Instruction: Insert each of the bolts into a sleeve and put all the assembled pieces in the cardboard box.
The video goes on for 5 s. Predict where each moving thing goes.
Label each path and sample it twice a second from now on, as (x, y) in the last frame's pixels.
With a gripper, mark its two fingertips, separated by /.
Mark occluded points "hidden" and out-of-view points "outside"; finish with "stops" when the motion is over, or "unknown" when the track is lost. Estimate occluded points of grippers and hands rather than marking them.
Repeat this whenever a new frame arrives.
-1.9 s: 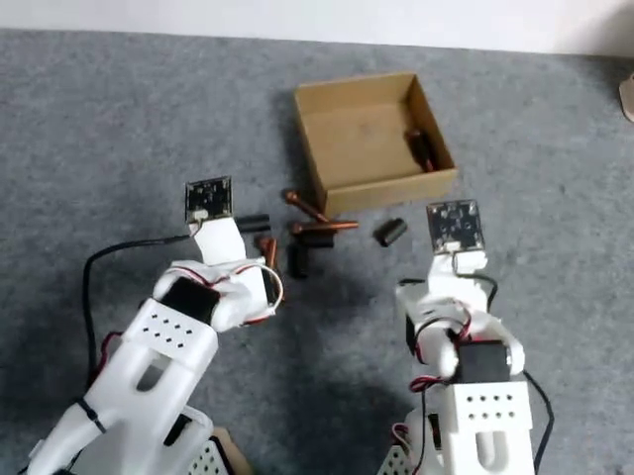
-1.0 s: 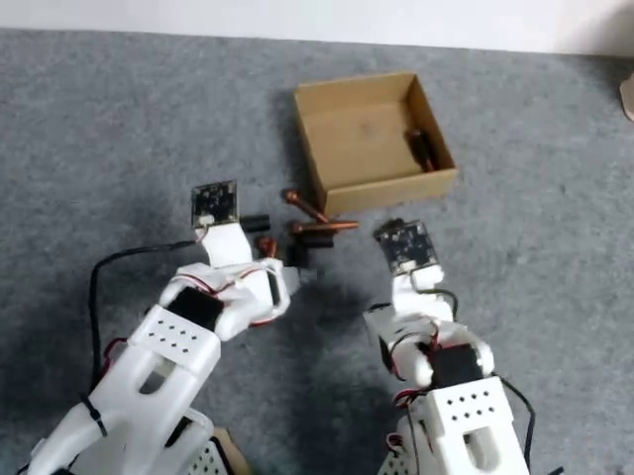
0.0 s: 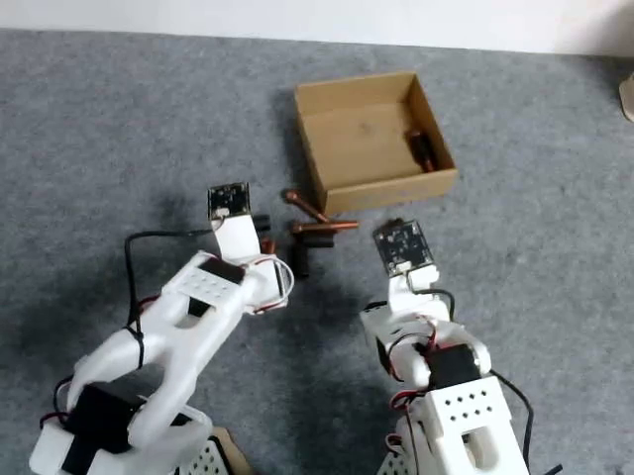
copper bolt: hidden hidden hidden hidden (202, 275) (199, 278) (195, 283) (192, 286) (192, 286) hidden hidden
copper bolt: (270, 270) (260, 268) (250, 266) stops
left gripper: (248, 282)/(275, 278) (235, 274)/(258, 278) (223, 266)/(241, 277) (205, 258)/(216, 275) (185, 258)/(189, 279) (178, 261)/(180, 285) (177, 263)/(181, 289) (176, 267)/(181, 295) (175, 272)/(180, 299) (175, 274)/(179, 299) (167, 263)/(180, 281)

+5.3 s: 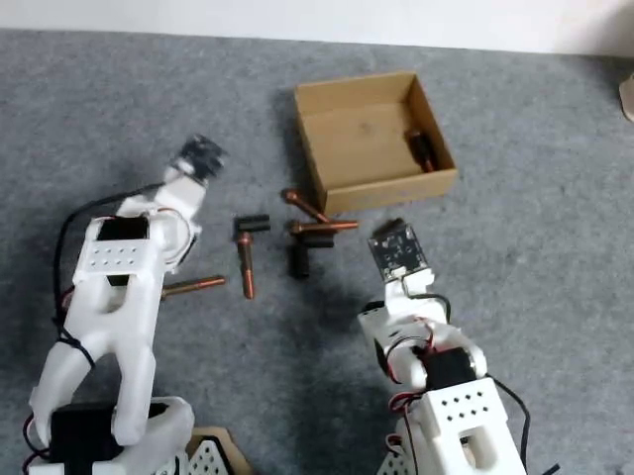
copper bolt: (192, 286) (192, 286) (192, 286) (192, 286) (192, 286) (192, 286) (193, 290) (193, 294) (194, 297) (192, 304) (179, 294)
left gripper: (160, 253)/(181, 266) (158, 259)/(186, 258) (157, 274)/(175, 254) (158, 291)/(172, 266) (163, 302)/(165, 273) (168, 308)/(164, 279) (171, 305)/(168, 286) (173, 304)/(170, 291) (171, 303)/(171, 290) (167, 306)/(170, 293) (157, 286)/(165, 276)

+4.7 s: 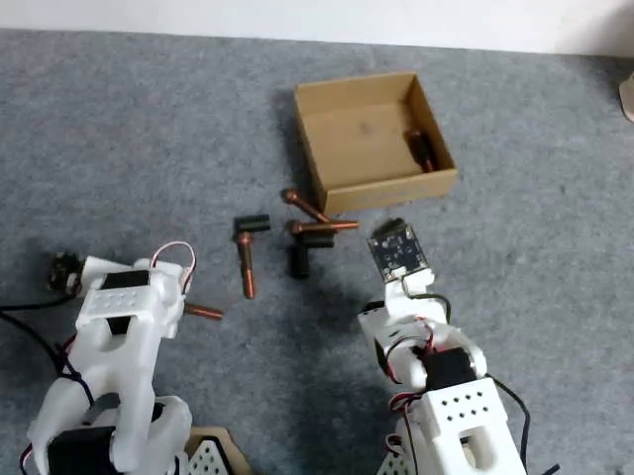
copper bolt: (190, 309) (171, 284) (160, 270) hidden hidden hidden hidden hidden hidden hidden hidden
left gripper: (164, 309)/(168, 296) (152, 270)/(162, 262) (148, 251)/(160, 248) (155, 242)/(168, 241) (162, 233)/(175, 235) (170, 232)/(184, 235) (169, 249)/(183, 250) (148, 254)/(161, 253) stops
right gripper: (376, 314)/(390, 310) (376, 314)/(390, 310) (376, 314)/(390, 310) (376, 314)/(390, 310) (376, 314)/(390, 310) (360, 311)/(376, 305) (328, 304)/(350, 294) (280, 274)/(312, 261) (276, 271)/(311, 257) (275, 265)/(307, 251) (283, 265)/(314, 252)

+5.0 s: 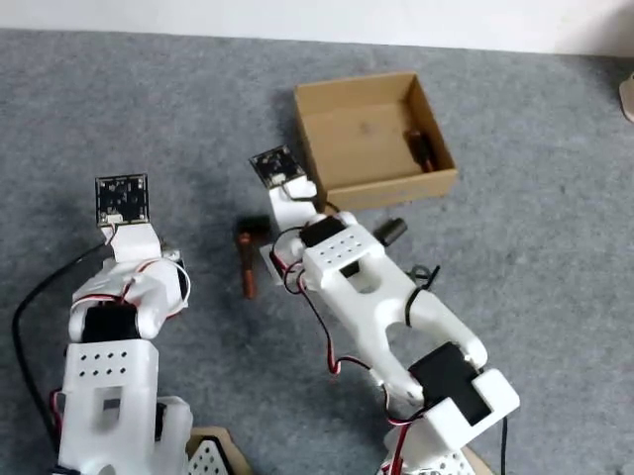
copper bolt: hidden hidden hidden hidden (173, 259) (212, 261) (233, 258) (246, 228) (271, 204) (297, 197) (307, 197)
left gripper: (148, 253)/(161, 252) (148, 253)/(161, 252) (148, 253)/(161, 252) (149, 253)/(163, 252) (164, 255)/(178, 255) (205, 254)/(219, 256) (226, 250)/(240, 254) (239, 221)/(254, 225) (264, 196)/(281, 200) (289, 187)/(313, 189) (299, 186)/(326, 188)
right gripper: (283, 265)/(314, 252) (284, 267)/(312, 255) (290, 265)/(308, 257) (292, 262)/(310, 254) (294, 252)/(312, 244) (326, 263)/(344, 255) (337, 274)/(356, 265) (334, 266)/(354, 258) (331, 257)/(352, 252) stops

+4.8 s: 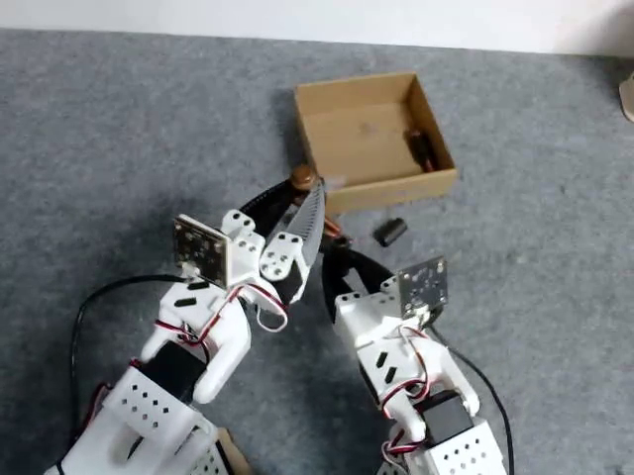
copper bolt: (302, 192) (314, 204) (317, 209) (311, 208) (307, 211) (306, 215) (310, 227) (309, 232) (323, 246) (332, 246) (340, 246)
black sleeve: (341, 248) (338, 256) (334, 260) (329, 260) (327, 259) (325, 254) (323, 251) (322, 252) (324, 253) (332, 252) (340, 252)
left gripper: (294, 180)/(321, 182) (307, 195)/(333, 196) (311, 201)/(336, 202) (305, 200)/(328, 201) (302, 204)/(324, 204) (301, 208)/(324, 209) (305, 221)/(327, 223) (304, 227)/(326, 227) (308, 231)/(371, 247) (302, 231)/(343, 241) (295, 231)/(316, 234)
right gripper: (330, 252)/(352, 248) (328, 260)/(349, 253) (324, 265)/(344, 256) (319, 265)/(338, 256) (317, 264)/(337, 254) (315, 260)/(335, 248) (314, 257)/(334, 245) (313, 258)/(333, 247) (314, 257)/(335, 247) (322, 255)/(343, 246) (330, 254)/(352, 246)

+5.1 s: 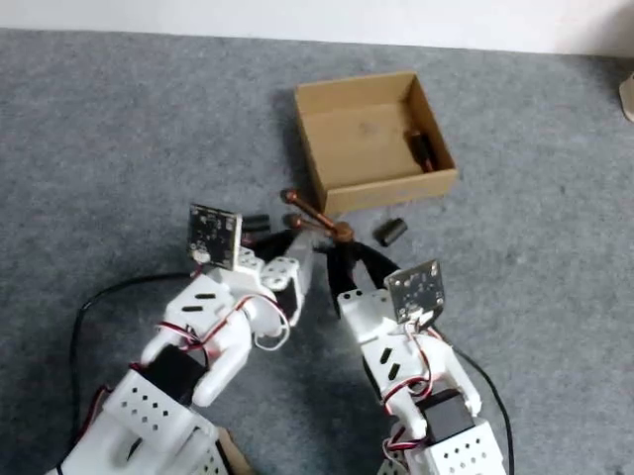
copper bolt: (342, 246) (360, 247) (365, 261) (365, 261) (369, 279) (368, 267) (363, 240) (363, 205) (365, 172) (377, 152) (389, 131)
black sleeve: (342, 251) (360, 252) (365, 265) (365, 265) (369, 280) (368, 266) (362, 236) (362, 199) (364, 165) hidden hidden
left gripper: (294, 231)/(311, 233) (285, 226)/(294, 225) stops
right gripper: (332, 253)/(354, 245) (350, 252)/(371, 246) (354, 265)/(375, 260) (354, 265)/(375, 260) (358, 281)/(379, 278) (356, 267)/(377, 263) (351, 240)/(372, 237) (352, 204)/(373, 200) (354, 169)/(374, 166) (366, 148)/(387, 146) (379, 127)/(399, 127)

